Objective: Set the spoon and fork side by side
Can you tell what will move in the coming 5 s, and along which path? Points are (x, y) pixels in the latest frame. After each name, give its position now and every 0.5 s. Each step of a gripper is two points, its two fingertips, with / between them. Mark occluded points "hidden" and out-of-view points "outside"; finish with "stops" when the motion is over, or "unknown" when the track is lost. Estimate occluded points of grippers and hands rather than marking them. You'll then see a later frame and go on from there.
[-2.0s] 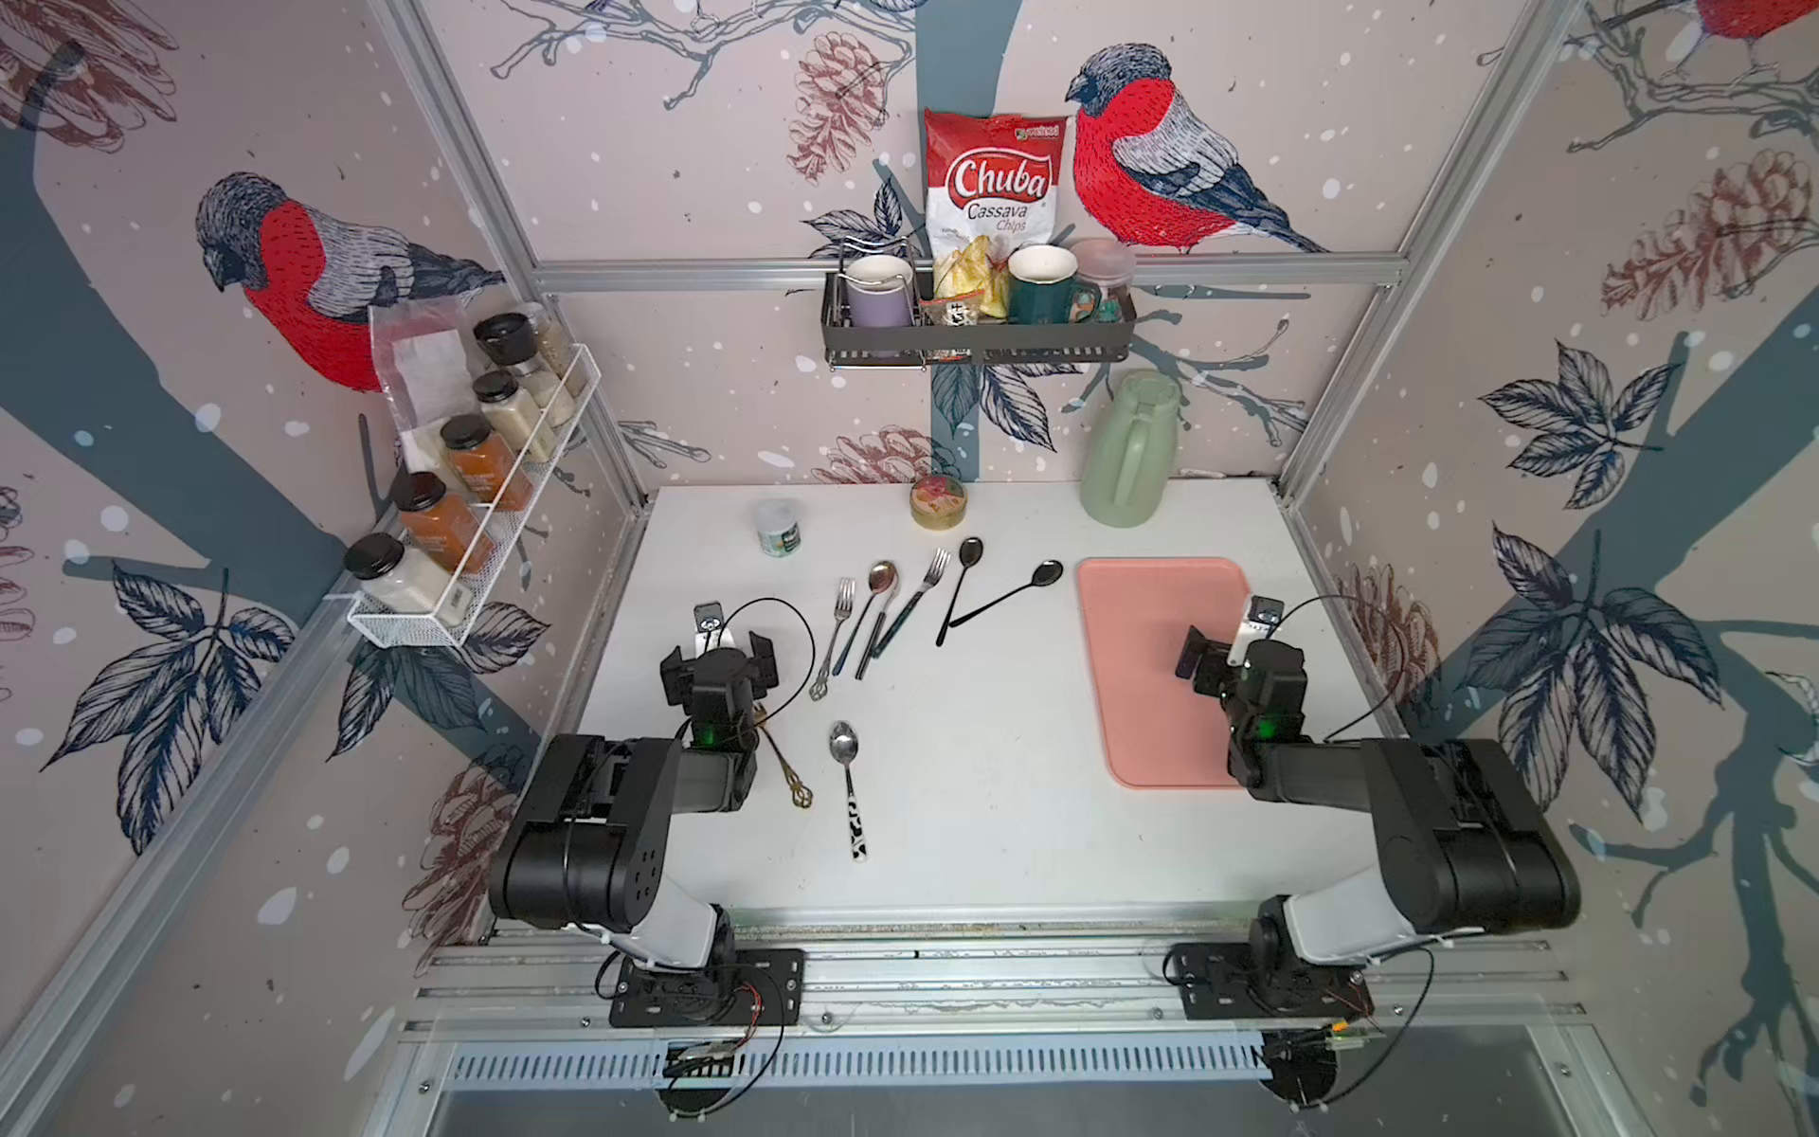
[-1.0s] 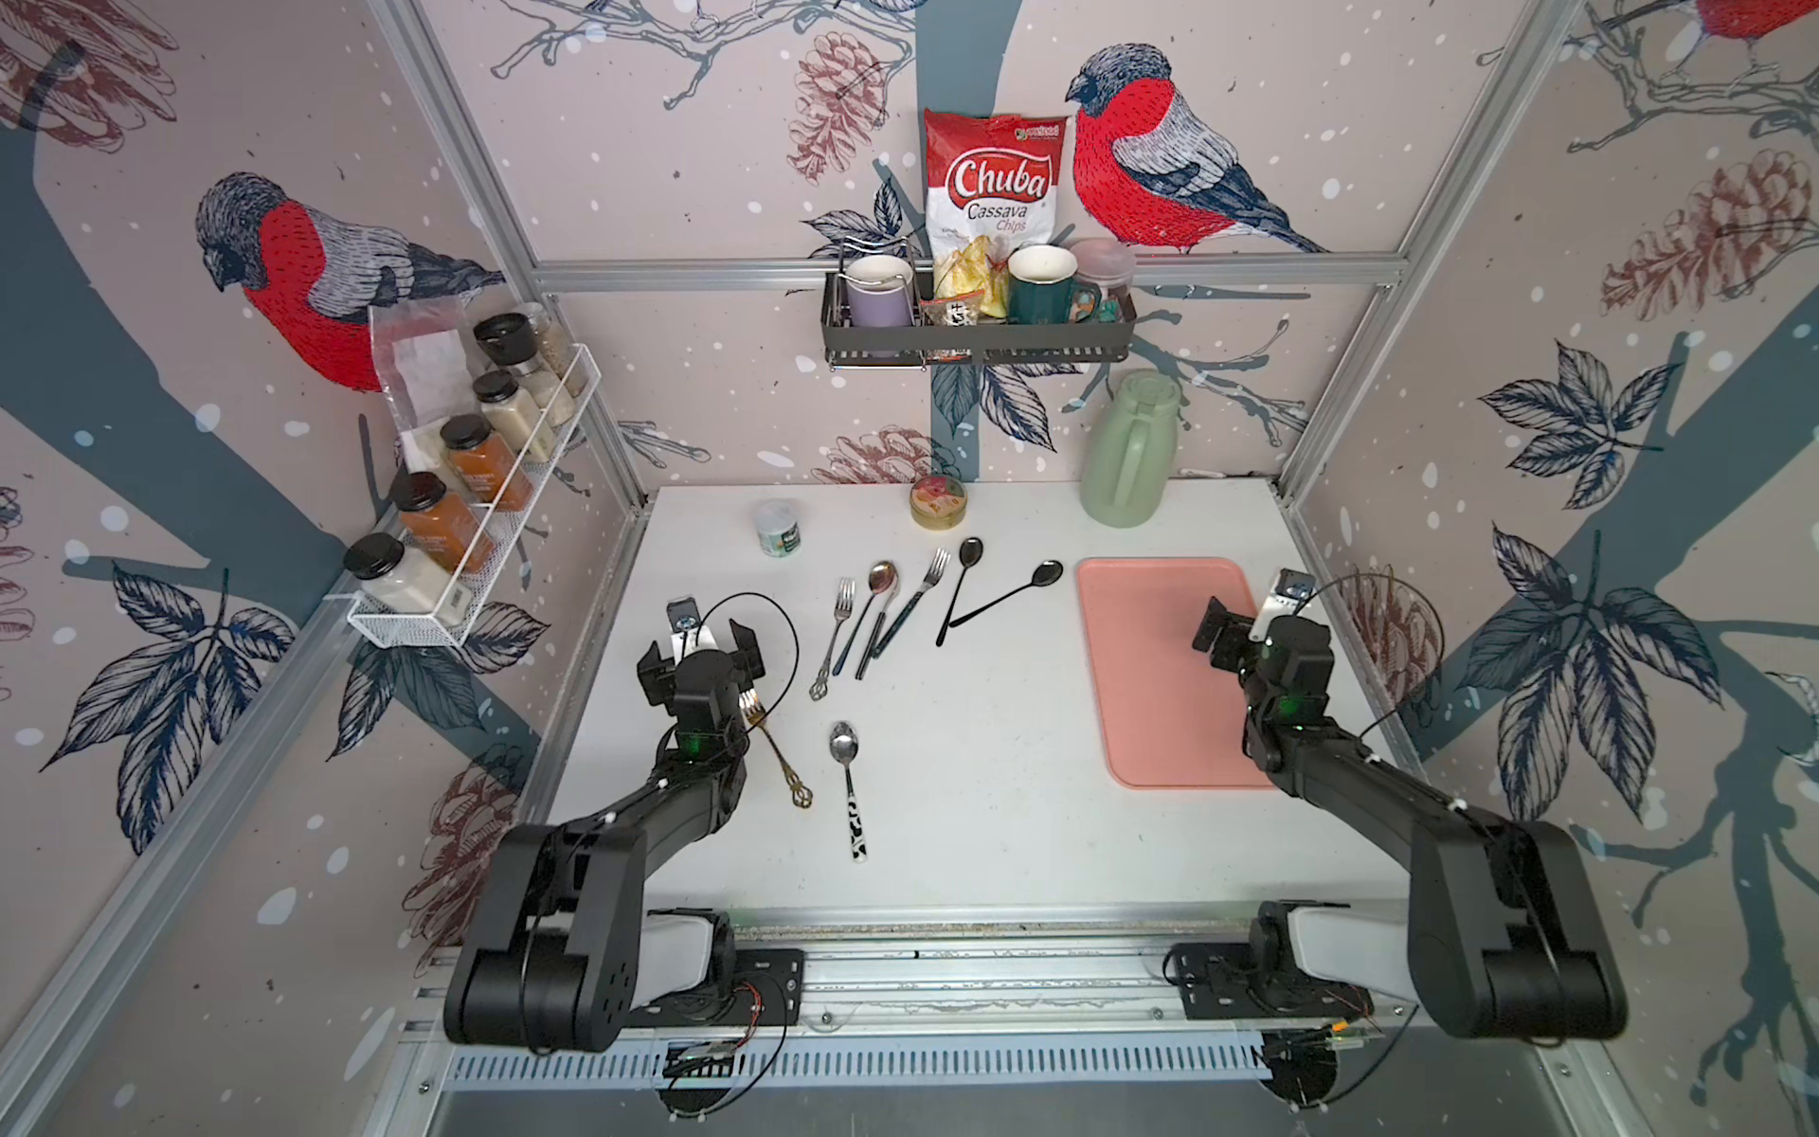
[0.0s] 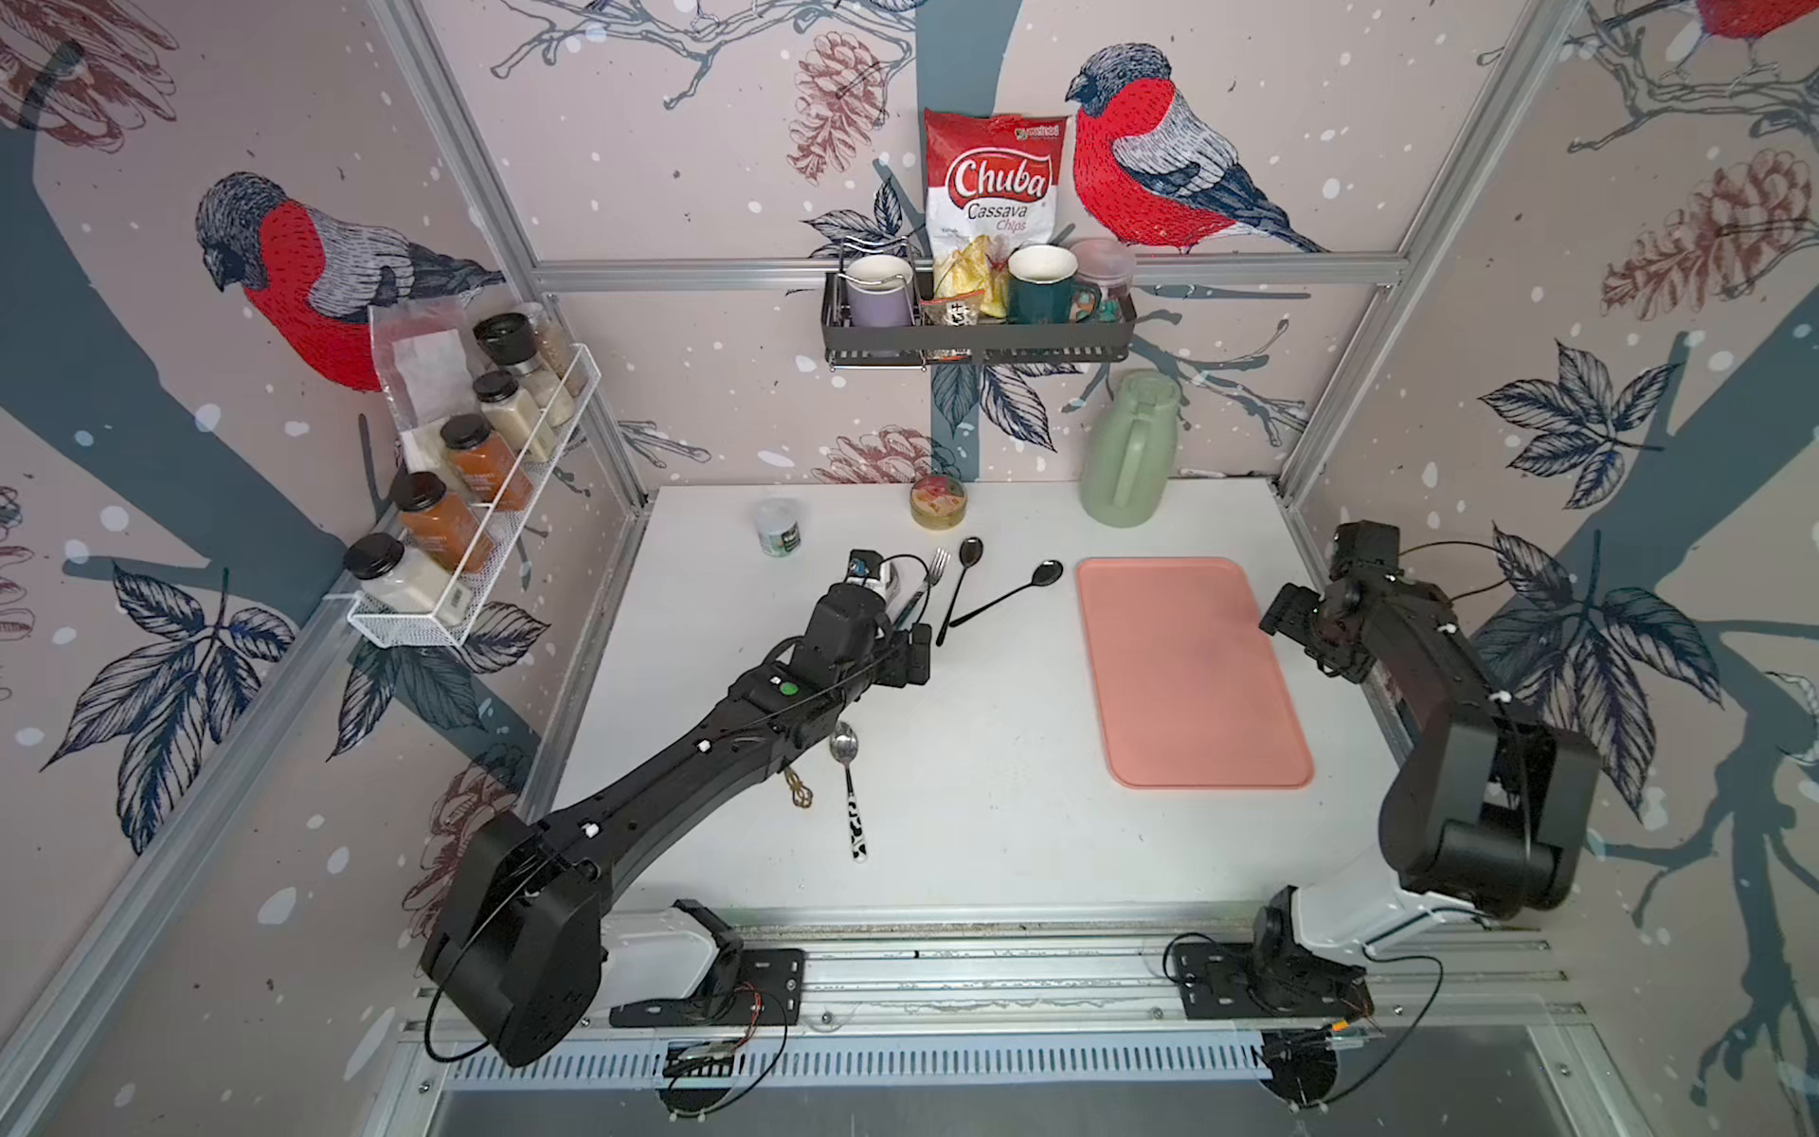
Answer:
pink tray: (1191, 668) (1191, 668) (1182, 668) (1153, 662) (1116, 685) (1094, 711) (1094, 711) (1094, 711) (1090, 710) (1062, 703) (1031, 703)
left gripper: (915, 631)/(912, 679) (912, 628)/(909, 677) (898, 637)/(892, 685) (890, 637)/(885, 689) (931, 658)/(925, 709) (1000, 694)/(994, 743) (995, 738)/(986, 787) (995, 750)/(986, 801) (994, 745)/(986, 799) (989, 745)/(981, 799) (968, 736)/(962, 787)
right gripper: (1265, 625)/(1287, 588) (1245, 628)/(1259, 597) (1239, 645)/(1248, 617) (1218, 676)/(1230, 650) (1179, 720)/(1193, 694) (1153, 735)/(1167, 708) (1177, 646)/(1187, 612) (1142, 616)/(1145, 583) (1141, 617)/(1144, 586) (1150, 641)/(1153, 610) (1130, 672)/(1133, 641)

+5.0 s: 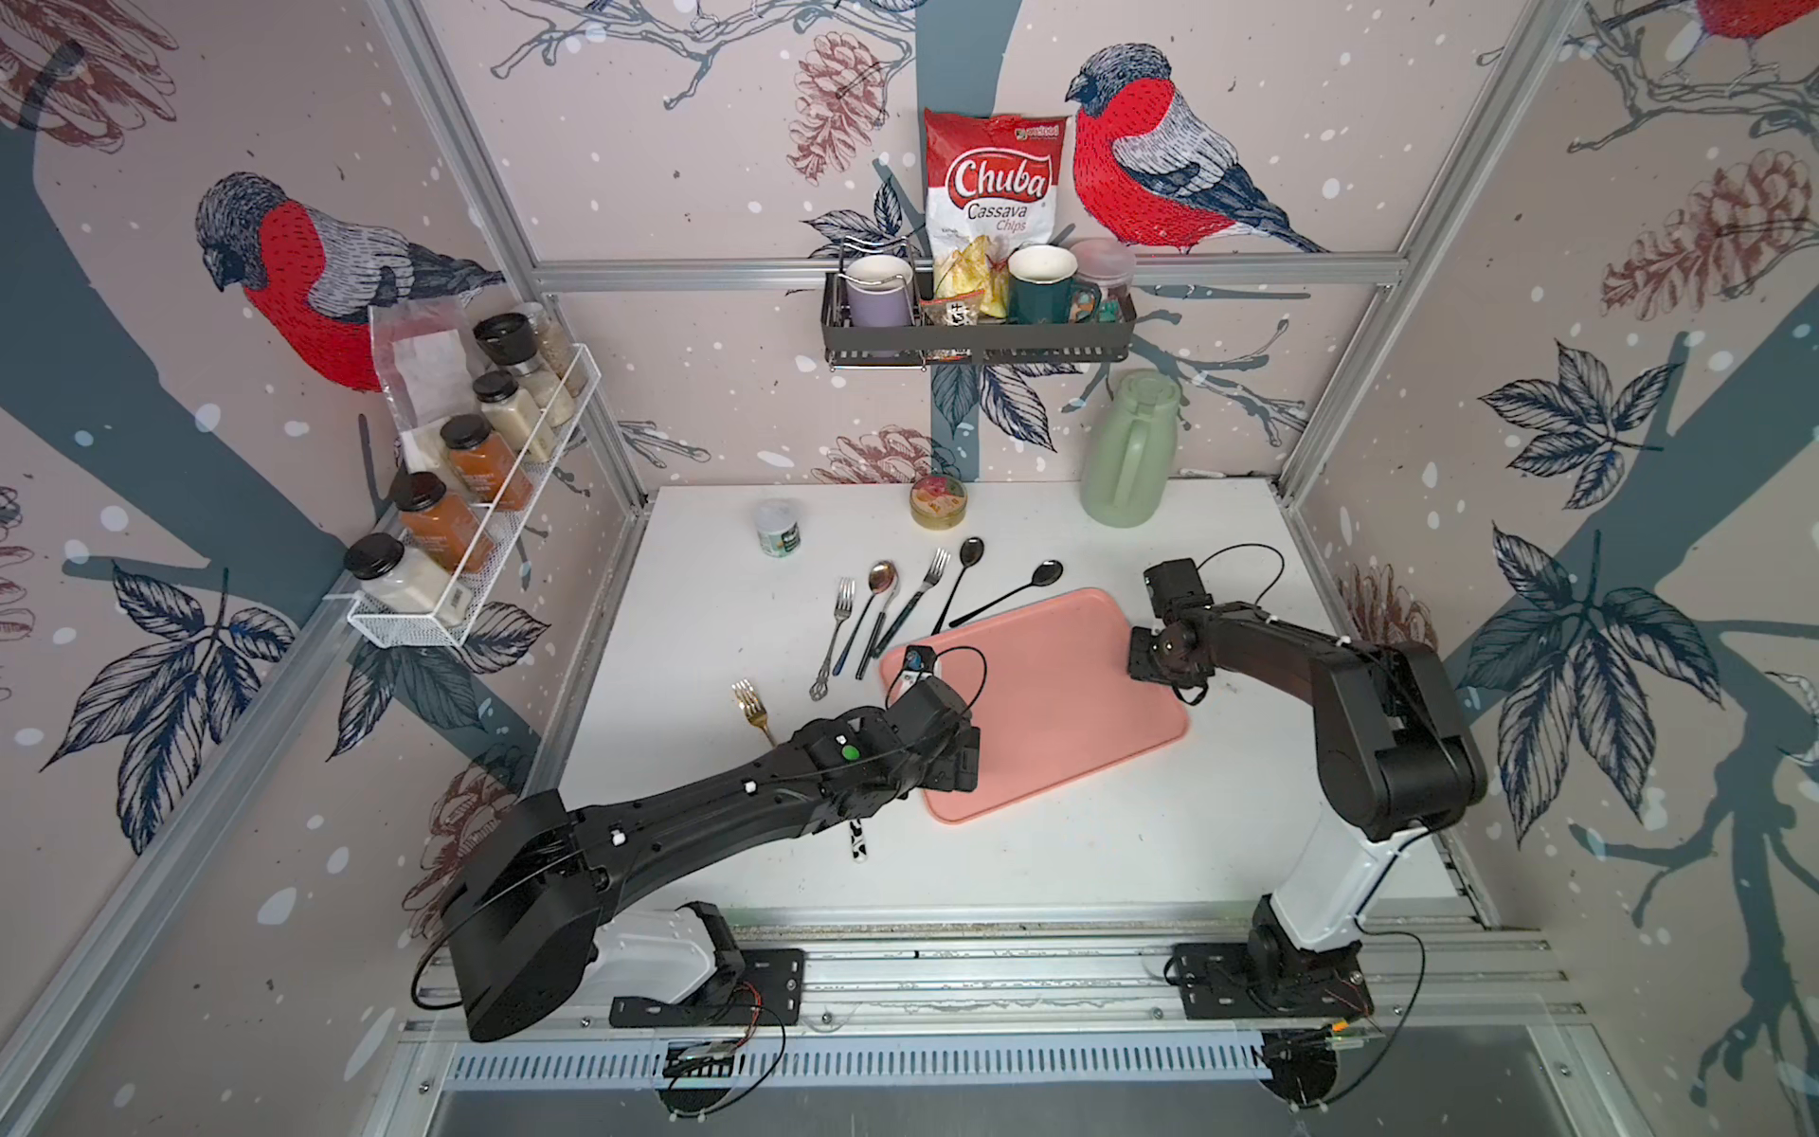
pink tray: (1032, 702) (1014, 710) (1010, 687) (1007, 655) (1011, 656) (1014, 657) (1019, 642) (1020, 655) (1018, 675) stops
silver fork: (833, 637) (833, 637) (819, 630) (801, 621) stops
dark-handled knife: (878, 625) (868, 623) (856, 618) (840, 612) hidden hidden (830, 608) stops
dark-handled fork: (909, 603) (909, 603) (904, 591) (896, 576) hidden hidden (881, 566) stops
black spoon: (955, 586) (952, 586) (964, 561) (981, 527) stops
black spoon: (1009, 591) (1009, 591) (1020, 583) (1035, 573) (1037, 571) (1037, 571) (1031, 536) stops
left gripper: (969, 736)/(964, 787) (947, 729)/(943, 780) (935, 701)/(933, 748) (922, 664)/(922, 705) (926, 620)/(921, 655) (914, 619)/(911, 653) (914, 651)/(914, 685) (913, 675)/(913, 709) (896, 695)/(894, 729) (781, 757)/(818, 738) (766, 772)/(805, 752)
right gripper: (1131, 671)/(1134, 640) (1116, 693)/(1124, 662) (1114, 700)/(1123, 668) (1114, 704)/(1123, 673) (1126, 707)/(1138, 674) (1141, 700)/(1154, 664) (1143, 699)/(1157, 662) (1143, 697)/(1157, 660) (1137, 688)/(1151, 652) (1121, 675)/(1135, 638) (1115, 679)/(1127, 644)

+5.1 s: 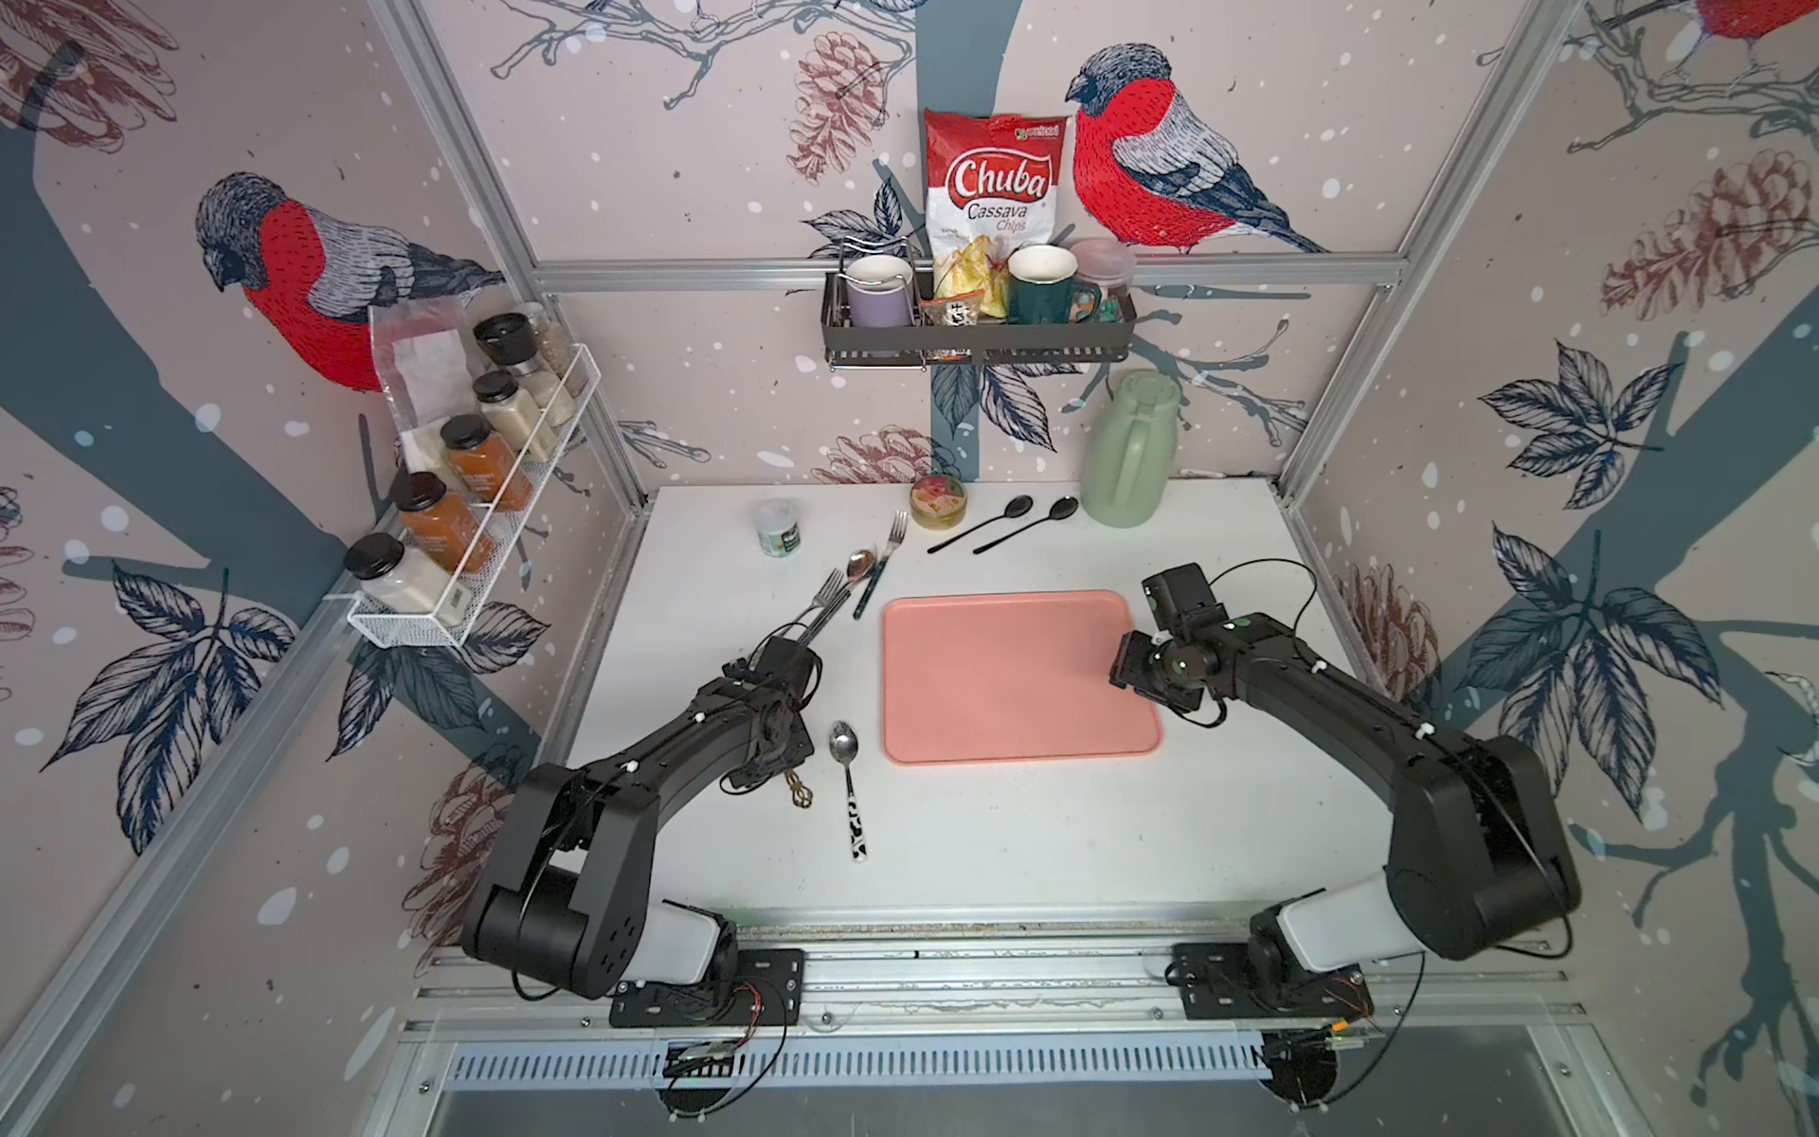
gold fork: (773, 745) (768, 749) (776, 737) (845, 667) (897, 657) (901, 668) stops
left gripper: (765, 773)/(804, 753) (769, 763)/(786, 755) (770, 742)/(787, 737) (840, 673)/(857, 671) (891, 663)/(908, 663) (894, 677)/(913, 677) (880, 684)/(904, 683) (782, 702)/(819, 688) (723, 707)/(766, 687) (713, 703)/(756, 681) (725, 708)/(770, 688)
right gripper: (1114, 679)/(1126, 645) (1108, 682)/(1123, 648) (1108, 682)/(1123, 648) (1108, 683)/(1122, 649) (1106, 685)/(1120, 651) (1103, 685)/(1117, 651) (1077, 692)/(1094, 661) (929, 745)/(961, 736) (841, 798)/(881, 798) (831, 840)/(867, 835) (854, 826)/(871, 823)

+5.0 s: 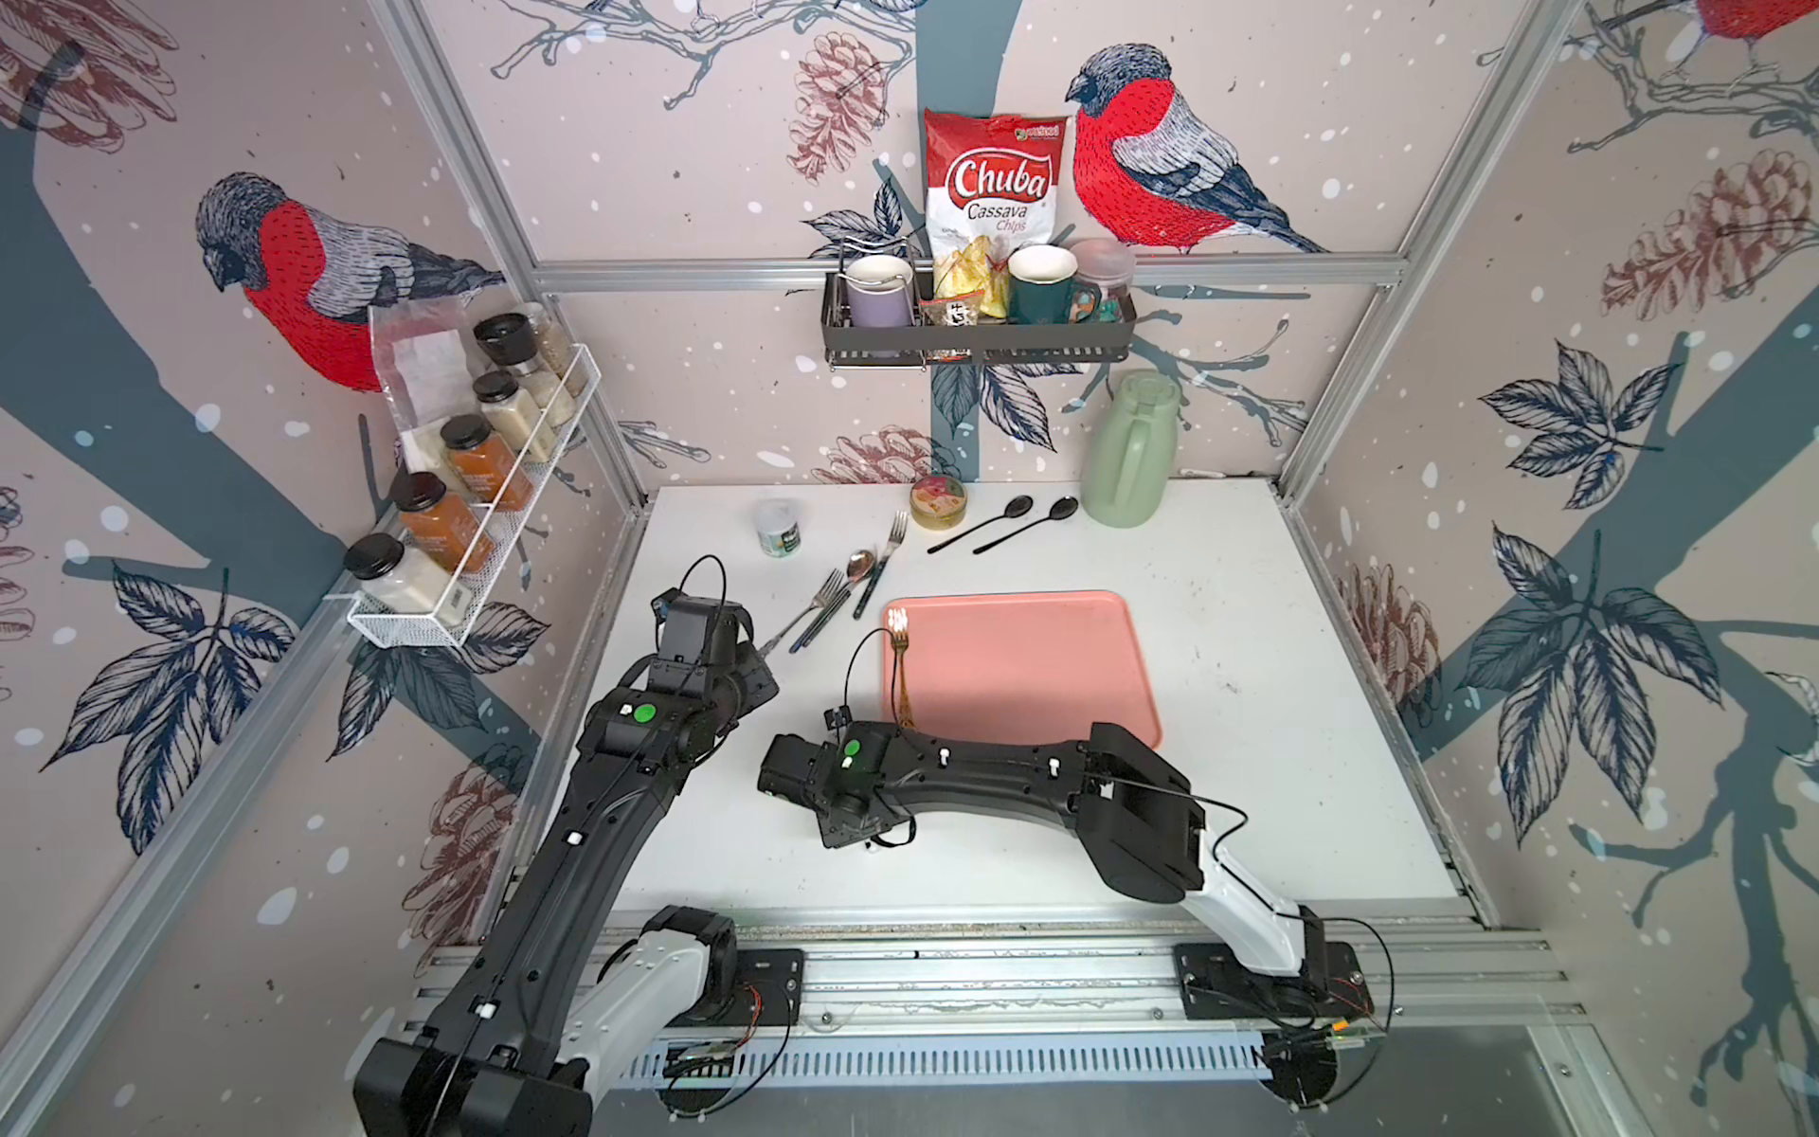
spoon with black-and-white handle: (855, 782) (918, 690) (940, 656) (932, 670) stops
left gripper: (725, 708)/(770, 688) (725, 708)/(770, 688) (725, 708)/(770, 688) (725, 708)/(770, 688) (732, 708)/(778, 686) (762, 679)/(805, 666) (804, 631)/(844, 633) (795, 614)/(833, 619) (784, 609)/(816, 617) (783, 611)/(809, 616) (781, 616)/(798, 617)
right gripper: (850, 833)/(867, 830) (910, 732)/(928, 729) (934, 692)/(951, 690) (926, 705)/(943, 704) (915, 710)/(944, 710) (930, 699)/(965, 699) (964, 681)/(996, 681) stops

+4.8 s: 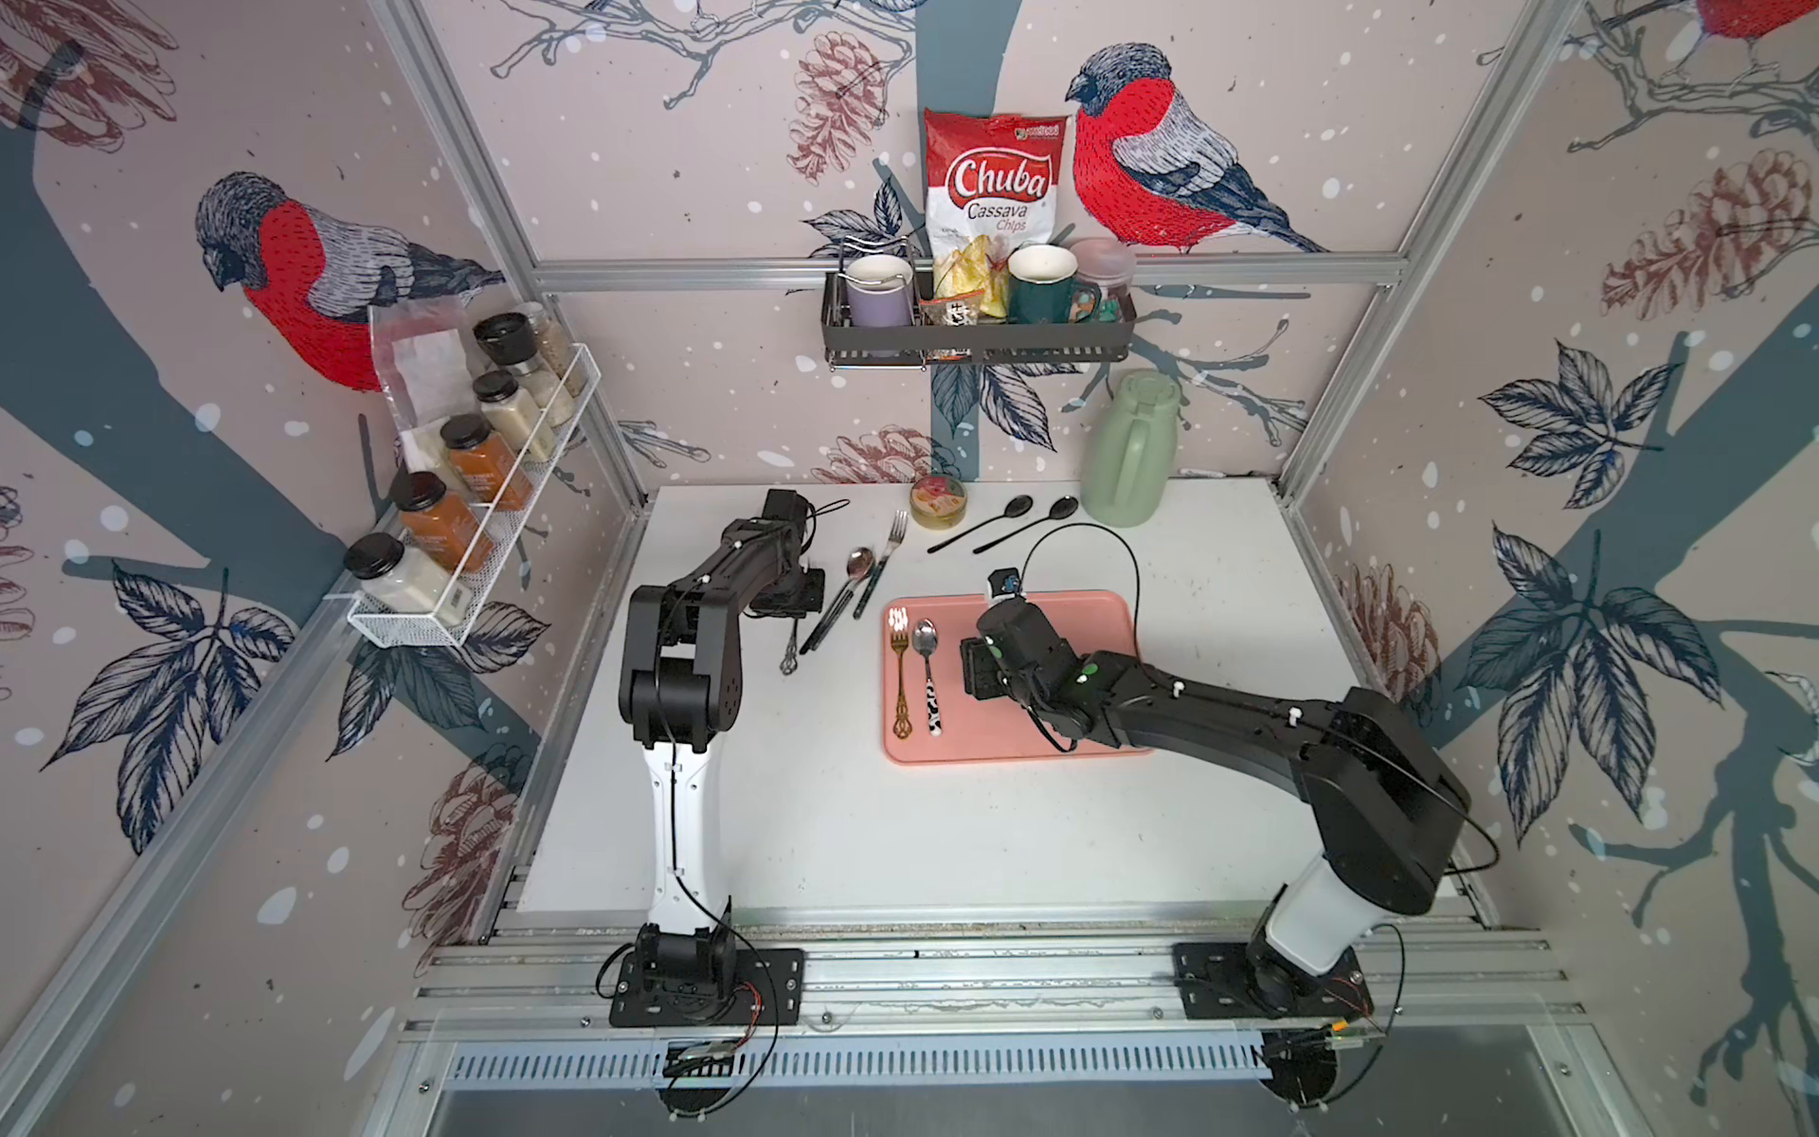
silver fork: (799, 614) (773, 631) (874, 641) (945, 659) (960, 674) stops
left gripper: (790, 611)/(807, 614) (767, 623)/(785, 623) (866, 634)/(883, 632) (937, 655)/(954, 652) (952, 671)/(970, 668) (943, 674)/(968, 671) (941, 651)/(975, 648) (874, 605)/(911, 606) (827, 591)/(861, 594) stops
right gripper: (966, 691)/(998, 694) (966, 691)/(998, 694) (1019, 675)/(1038, 651) (1048, 670)/(1062, 633) stops

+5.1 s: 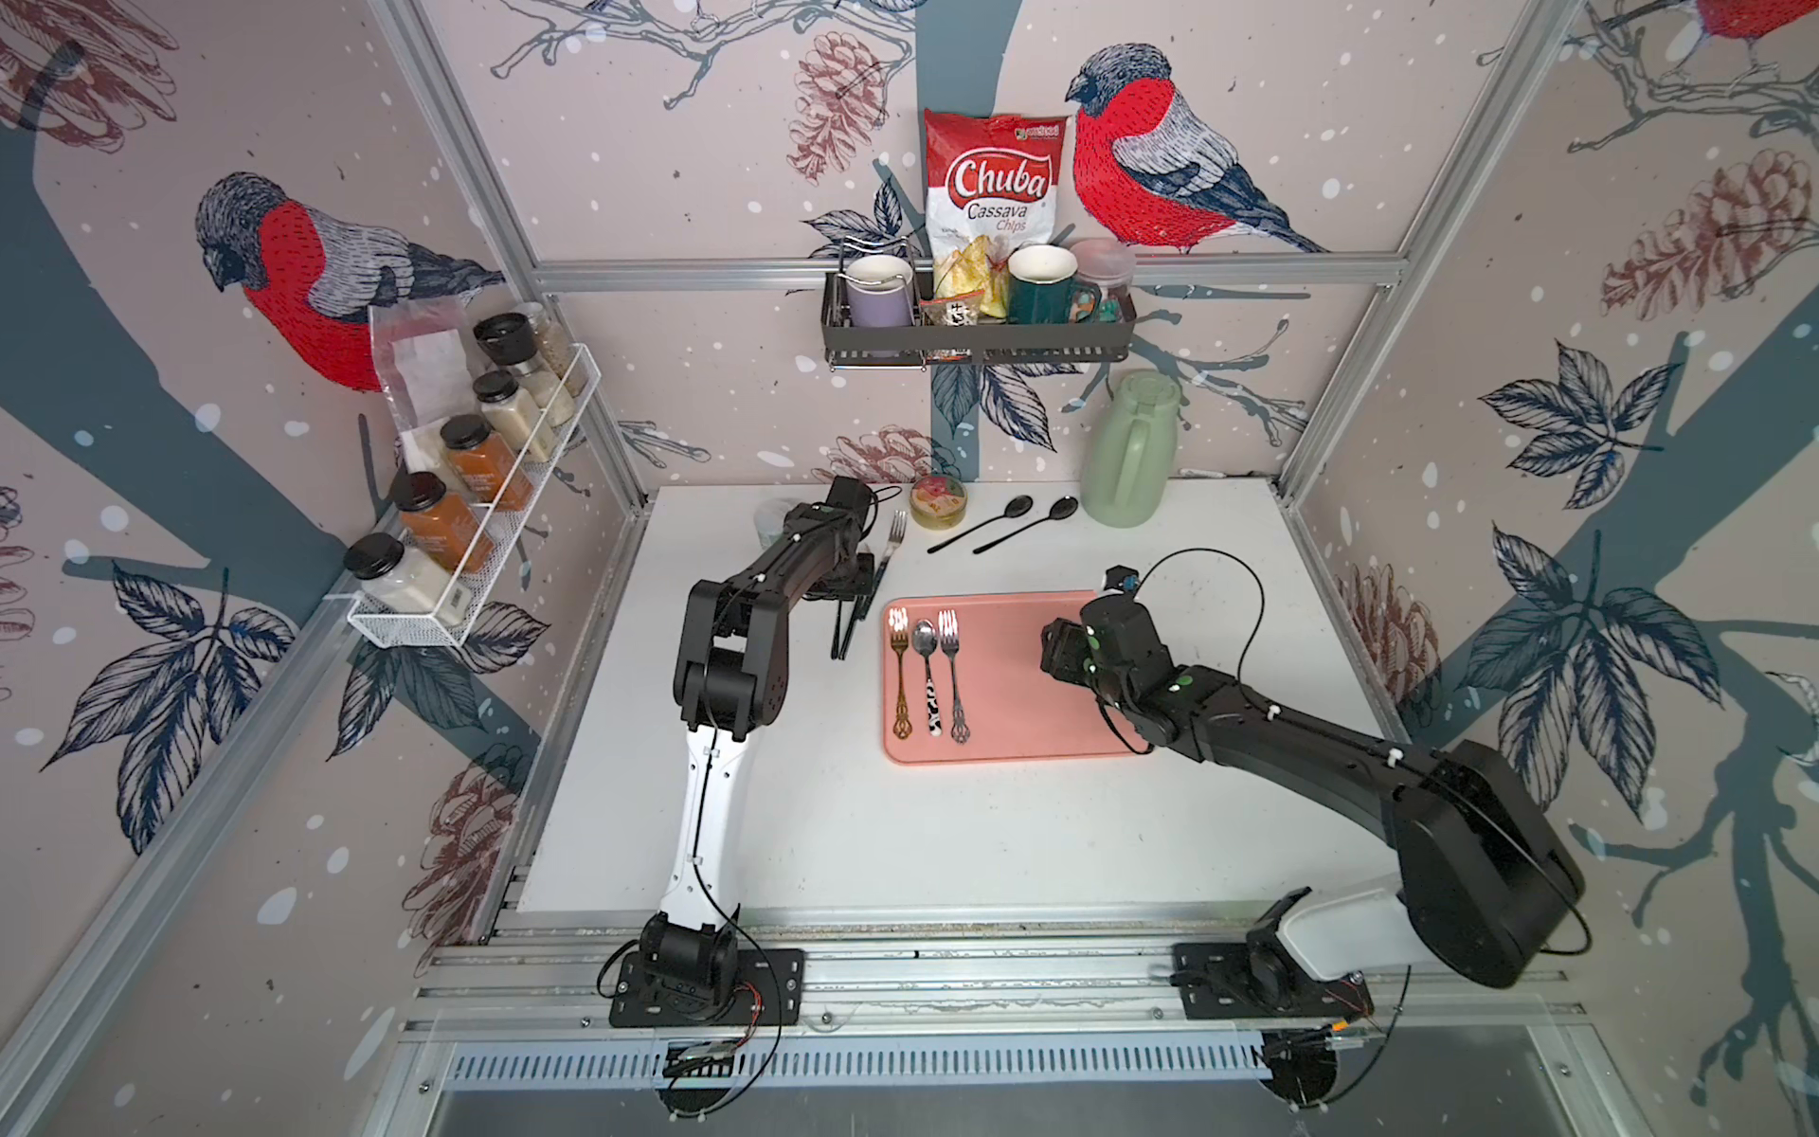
shiny spoon with dark handle: (841, 600) (824, 597) (920, 642) (979, 665) stops
left gripper: (833, 594)/(850, 597) (819, 591)/(836, 591) (912, 636)/(929, 636) (971, 665)/(988, 662) (977, 679)/(994, 676) (966, 677)/(986, 674) (961, 665)/(992, 662) (941, 608)/(975, 608) (839, 631)/(873, 631) (834, 608)/(867, 608) (844, 603)/(873, 605)
right gripper: (1043, 668)/(1057, 631) (1046, 668)/(1060, 631) (1080, 672)/(1092, 635) (1095, 676)/(1106, 637) (1097, 674)/(1108, 637) (1094, 674)/(1106, 637) (1094, 674)/(1106, 637) (1055, 603)/(1066, 569) (986, 586)/(995, 551) (984, 597)/(992, 563) (992, 603)/(1000, 566)

